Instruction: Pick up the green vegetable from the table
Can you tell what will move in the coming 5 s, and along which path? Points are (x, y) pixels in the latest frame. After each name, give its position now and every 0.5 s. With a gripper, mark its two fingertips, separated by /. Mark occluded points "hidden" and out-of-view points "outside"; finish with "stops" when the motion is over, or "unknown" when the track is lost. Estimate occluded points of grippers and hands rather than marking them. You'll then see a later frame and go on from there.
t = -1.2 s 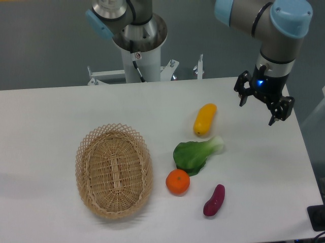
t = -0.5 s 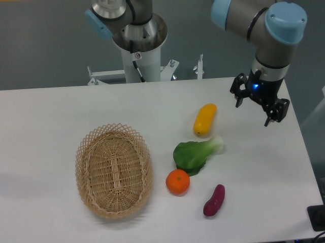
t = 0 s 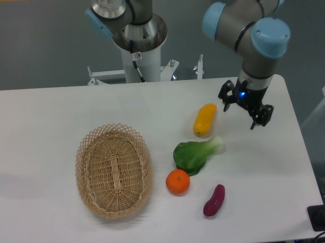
green leafy bok choy: (196, 155) (196, 155) (196, 155) (195, 155) (194, 157) (199, 157) (215, 150) (225, 137) (225, 127) stops
gripper: (250, 125)/(226, 108) (233, 142)/(209, 127) (217, 149)/(196, 135) (215, 152)/(195, 138) (211, 152)/(197, 142) (211, 152)/(202, 145) (238, 143)/(229, 135) (244, 132)/(233, 124) (245, 120)/(234, 112) stops

